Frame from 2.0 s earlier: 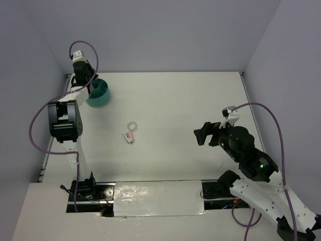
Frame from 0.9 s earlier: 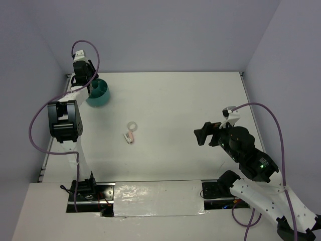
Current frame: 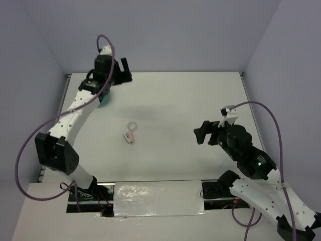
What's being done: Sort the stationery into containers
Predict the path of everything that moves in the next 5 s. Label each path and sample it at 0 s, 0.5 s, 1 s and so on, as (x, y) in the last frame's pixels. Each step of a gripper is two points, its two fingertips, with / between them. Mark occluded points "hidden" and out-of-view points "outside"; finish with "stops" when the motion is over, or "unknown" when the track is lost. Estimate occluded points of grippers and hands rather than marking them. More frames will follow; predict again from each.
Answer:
clear tape roll: (132, 126) (132, 126) (132, 126) (132, 126) (132, 126) (136, 124) (143, 120) (142, 120) (141, 119) (139, 118) hidden
robot's left gripper: (113, 78)/(130, 74) (117, 129)/(131, 126) (98, 123)/(114, 116) (92, 125)/(111, 120) (94, 126)/(112, 122) (97, 126)/(114, 122) (128, 126)/(140, 122) (136, 125)/(144, 122) (138, 124)/(142, 123) (136, 118)/(140, 117) (113, 79)/(117, 78)
robot's right gripper: (194, 129)/(211, 126) (181, 132)/(197, 130) (145, 120)/(159, 119) (136, 124)/(146, 122) (135, 124)/(143, 123) (142, 124)/(142, 124) (146, 119)/(146, 119) (144, 121)/(144, 121) (144, 120)/(144, 120) (143, 118)/(154, 120) (166, 121)/(178, 122)

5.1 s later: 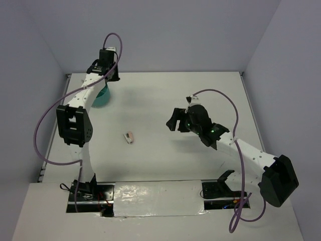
small pink stapler: (129, 138) (129, 138) (129, 138) (129, 138) (129, 138) hidden hidden hidden (141, 133) (148, 122) (152, 112)
robot's left gripper: (111, 78)/(116, 78) (98, 85)/(103, 85) (98, 84)/(103, 84) (95, 86)/(106, 86) (91, 80)/(108, 76) (83, 113)/(101, 105) (91, 119)/(107, 113) (126, 123)/(136, 119) (133, 109)/(141, 114) (143, 109)/(151, 110) (153, 114)/(156, 115)
robot's right gripper: (167, 123)/(180, 123) (169, 130)/(182, 129) (169, 132)/(181, 130) (169, 132)/(181, 130) (151, 140)/(164, 135) (128, 142)/(141, 136) (131, 138)/(135, 135) (138, 147)/(142, 142) (141, 136)/(144, 130) (145, 125)/(152, 121) (149, 120)/(156, 116)

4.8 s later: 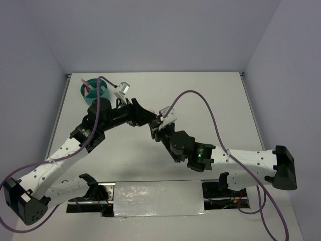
small pink stapler: (152, 115) (151, 106) (136, 92) (106, 87) (102, 90) (100, 92) (100, 92) (99, 93) (97, 94) (94, 96) (92, 97)
robot's left gripper: (150, 114)/(156, 115) (153, 111)/(157, 112) (134, 90)/(139, 95) (103, 85)/(108, 90) (100, 87)/(105, 92) (96, 85)/(101, 89) (96, 87)/(101, 91) (96, 89)/(100, 93) (96, 90)/(100, 94) (90, 85)/(102, 95) (57, 49)/(76, 48)
robot's right gripper: (148, 120)/(155, 116) (144, 122)/(159, 114) (170, 126)/(185, 116) (170, 133)/(184, 122) (170, 134)/(184, 124) (169, 135)/(183, 124) (169, 135)/(183, 124) (168, 137)/(181, 126) (167, 138)/(180, 126) (167, 138)/(180, 126) (171, 131)/(187, 122)

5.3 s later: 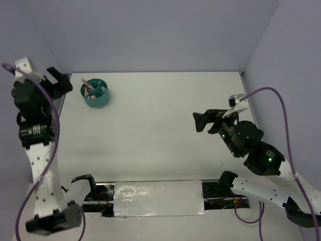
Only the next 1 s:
robot's left gripper: (46, 83)/(66, 75) (62, 130)/(81, 123) (59, 133)/(79, 125)
robot's right gripper: (193, 112)/(212, 109) (224, 121)/(244, 120) (225, 123)/(245, 124)

